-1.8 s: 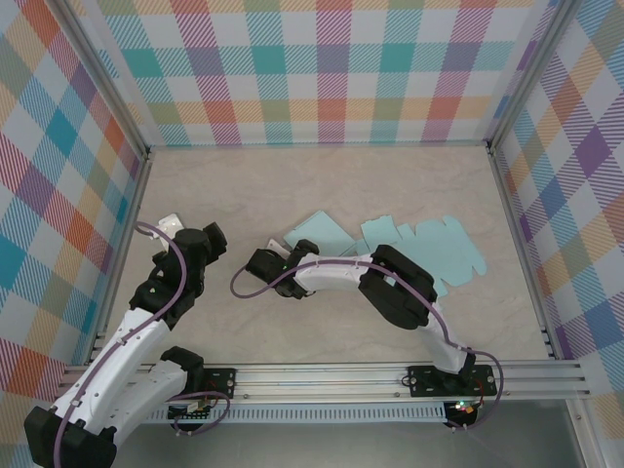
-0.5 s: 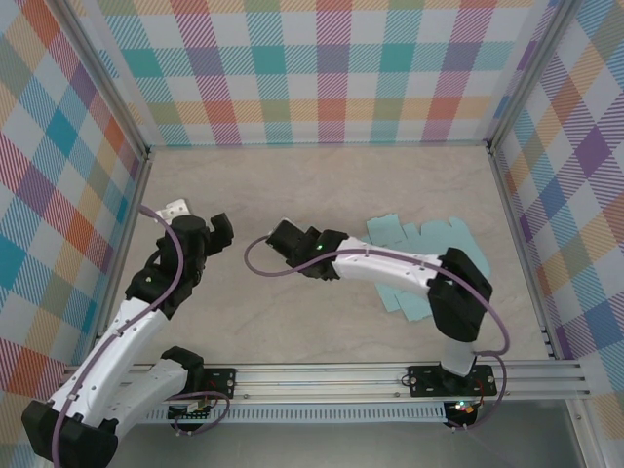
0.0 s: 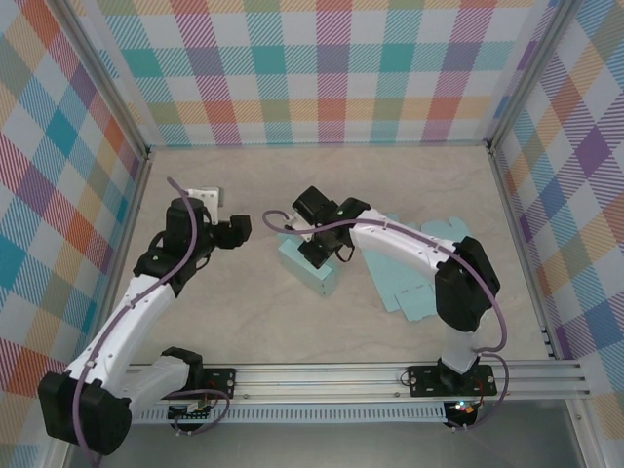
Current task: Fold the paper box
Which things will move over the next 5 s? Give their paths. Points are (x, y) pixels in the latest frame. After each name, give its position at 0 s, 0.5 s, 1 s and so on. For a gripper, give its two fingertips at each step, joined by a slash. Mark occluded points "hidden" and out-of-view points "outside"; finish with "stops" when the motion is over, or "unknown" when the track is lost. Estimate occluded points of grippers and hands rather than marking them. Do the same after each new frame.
robot's left gripper: (217, 218)/(244, 219) (256, 233)/(270, 243) (266, 233)/(274, 243) (277, 239)/(279, 242) (277, 242)/(277, 243) (272, 243)/(272, 243) (270, 242)/(271, 242) (273, 242)/(273, 242) stops
robot's right gripper: (311, 254)/(311, 254) (306, 260)/(310, 256) (305, 261)/(311, 254) (304, 260)/(310, 254) (311, 252)/(324, 243) (348, 234)/(361, 231) (336, 242)/(350, 237) (333, 242)/(339, 240) (332, 241)/(338, 240) (331, 237)/(336, 236) (330, 235)/(334, 234)

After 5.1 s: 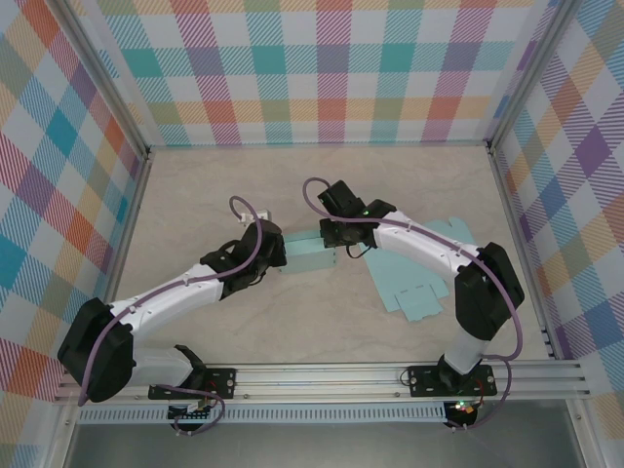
robot's left gripper: (275, 244)/(275, 244) (274, 243)/(274, 243) (273, 242)/(274, 242) (273, 245)/(274, 245) (266, 247)/(285, 243) (254, 242)/(281, 232) (264, 247)/(281, 239) (267, 247)/(279, 240) (268, 247)/(278, 242) (269, 248)/(276, 244) (269, 246)/(270, 246)
robot's right gripper: (329, 234)/(333, 234) (327, 235)/(331, 234) (327, 235)/(330, 234) (329, 238)/(330, 238) (329, 239)/(329, 239) (328, 239)/(329, 239) (326, 240)/(330, 240) (324, 247)/(338, 244) (312, 237)/(338, 233) (318, 240)/(334, 240) (322, 236)/(328, 236)

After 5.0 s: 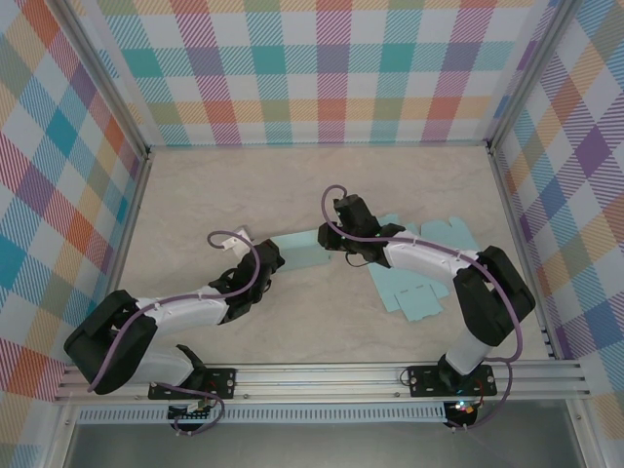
folded light blue paper box: (299, 252) (299, 253) (300, 253) (300, 253) (300, 251) (289, 240) (275, 227) (260, 214) stops
light blue paper box blank: (421, 262) (421, 262) (421, 262) (421, 262) (421, 262) (421, 262) (421, 262) (421, 262) (421, 262) (396, 254) (348, 248)
robot's left gripper: (269, 246)/(270, 246) (262, 251)/(270, 248) (255, 234)/(275, 235) (281, 232)/(302, 255) (293, 238)/(301, 254) (283, 229)/(289, 239) (262, 203)/(268, 212) (255, 215)/(267, 238) (242, 202)/(271, 224) (238, 243)/(264, 234) (249, 262)/(273, 246)
robot's right gripper: (322, 236)/(328, 236) (320, 236)/(329, 237) (320, 238)/(344, 238) (370, 229)/(406, 230) (388, 245)/(425, 249) (396, 243)/(433, 252) (428, 255)/(458, 276) (427, 281)/(452, 307) (424, 300)/(443, 322) (405, 296)/(406, 297) (370, 283)/(379, 290)

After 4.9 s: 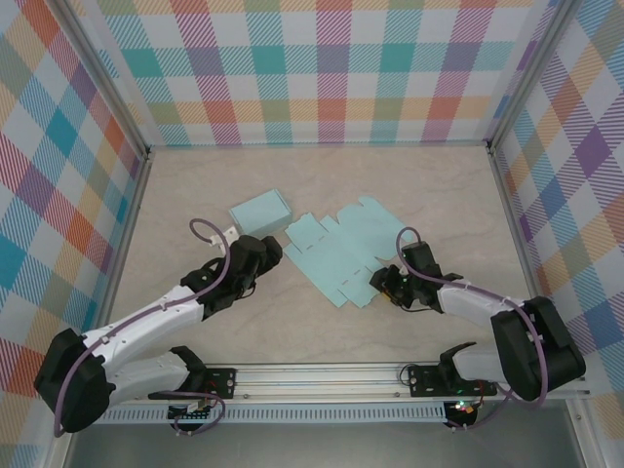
light blue paper box blank: (350, 249) (341, 247) (332, 252) (332, 252) (332, 252) (332, 252) (333, 250) (334, 249) (327, 245) (315, 241) (316, 241)
robot's left gripper: (248, 260)/(272, 245) (270, 267)/(293, 254) (268, 274)/(291, 258) (289, 293)/(307, 277) (298, 299)/(315, 281) (298, 299)/(312, 283) (299, 292)/(307, 283) (295, 282)/(298, 279) (288, 273)/(288, 273) (274, 255)/(274, 254) (276, 249)/(276, 249)
robot's right gripper: (371, 283)/(379, 290) (357, 284)/(365, 289) (342, 291)/(350, 294) (356, 283)/(366, 284) (349, 267)/(359, 268) (346, 271)/(356, 272) (345, 272)/(354, 273) (343, 273)/(352, 274) (343, 276)/(352, 278) (345, 256)/(362, 256) (350, 251)/(376, 250)

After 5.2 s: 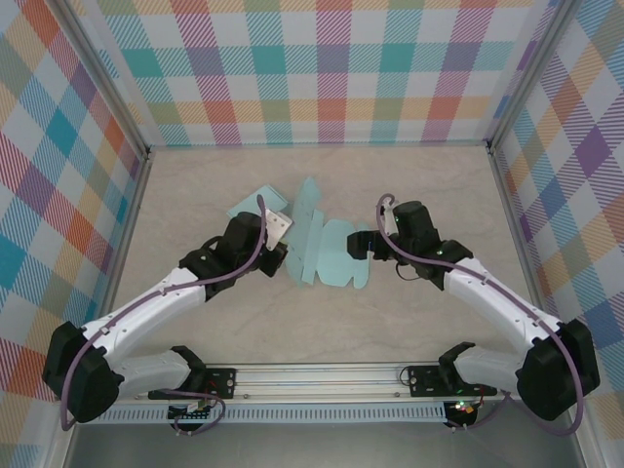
light blue paper box blank: (324, 244) (328, 252) (330, 260) (330, 265) (328, 266) (329, 266) (324, 264) (316, 262) (313, 263) (318, 262) (329, 268)
robot's left gripper: (281, 243)/(281, 243) (289, 227)/(290, 227) (293, 225)/(293, 225) (293, 228)/(294, 228) (288, 228)/(289, 229) (290, 229)/(290, 229) (289, 221)/(289, 222) (286, 192)/(293, 214) (299, 204)/(303, 224) (303, 220)/(303, 221) (312, 234)/(312, 235)
robot's right gripper: (351, 241)/(382, 239) (357, 220)/(389, 212) (366, 219)/(387, 207) (363, 226)/(380, 213) (362, 223)/(380, 207) (359, 223)/(371, 211) (363, 218)/(364, 218) (356, 223)/(356, 223) (349, 223)/(349, 222) (349, 224)/(353, 219) (366, 217)/(378, 214)

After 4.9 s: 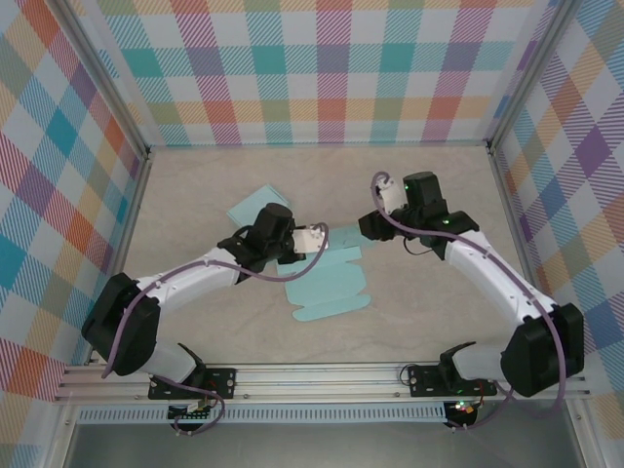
light blue paper box blank: (325, 268) (340, 271) (351, 279) (351, 272) (353, 268) (354, 268) (353, 267) (352, 266) (354, 265) stops
robot's left gripper: (307, 234)/(308, 236) (322, 238)/(323, 240) (331, 238)/(331, 240) (332, 233)/(332, 235) (333, 231)/(333, 233) (333, 234)/(334, 236) (331, 232)/(332, 234) stops
robot's right gripper: (360, 223)/(370, 218) (372, 222)/(384, 224) (367, 233)/(381, 237) (363, 227)/(379, 233) (363, 224)/(367, 226) (379, 225)/(388, 230) (389, 246)/(397, 251) (382, 240)/(391, 246) (376, 239)/(382, 244) (375, 238)/(379, 242) (362, 240)/(366, 243)

